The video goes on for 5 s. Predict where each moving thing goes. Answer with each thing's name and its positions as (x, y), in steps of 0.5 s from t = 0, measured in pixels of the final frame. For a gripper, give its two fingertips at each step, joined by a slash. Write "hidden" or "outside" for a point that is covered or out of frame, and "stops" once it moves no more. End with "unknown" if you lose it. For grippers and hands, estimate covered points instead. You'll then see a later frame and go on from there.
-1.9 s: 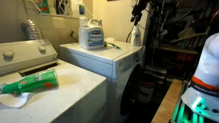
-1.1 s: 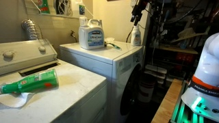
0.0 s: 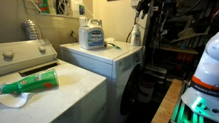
small white bottle: (136, 36) (136, 36) (136, 36) (136, 36) (136, 36) (136, 36) (136, 36) (135, 36) (133, 35) (130, 33) (127, 34)
gripper: (142, 19)/(137, 17) (145, 16)/(139, 16) (146, 18)/(138, 18) (144, 20)/(137, 21) (142, 23)/(134, 23) (140, 25)/(133, 25) (139, 26)/(134, 26) (138, 26)/(134, 26) (137, 24)/(132, 24) (134, 22)/(129, 22) (129, 23)/(125, 24)

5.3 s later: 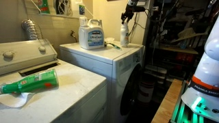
small white bottle: (125, 35) (122, 35) (121, 35) (120, 36) (119, 37) (120, 37) stops
gripper: (127, 23)/(123, 24) (124, 22)/(121, 23) (124, 23)/(120, 23) (121, 24)/(119, 26) (121, 25)/(120, 26) (122, 22)/(123, 23) (119, 18)/(121, 19) (121, 19)/(122, 19) (123, 20)/(120, 19) (127, 23)/(123, 23) (127, 22)/(122, 22)

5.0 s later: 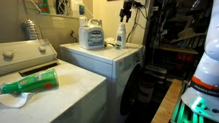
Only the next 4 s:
small white bottle: (121, 37) (121, 37) (121, 37) (120, 37) (119, 37) (117, 37) stops
gripper: (127, 22)/(122, 22) (126, 24)/(120, 24) (124, 27)/(119, 27) (123, 27)/(119, 27) (122, 26)/(118, 27) (120, 26)/(116, 26) (119, 26)/(115, 26) (120, 20)/(115, 20) (130, 16)/(126, 16)

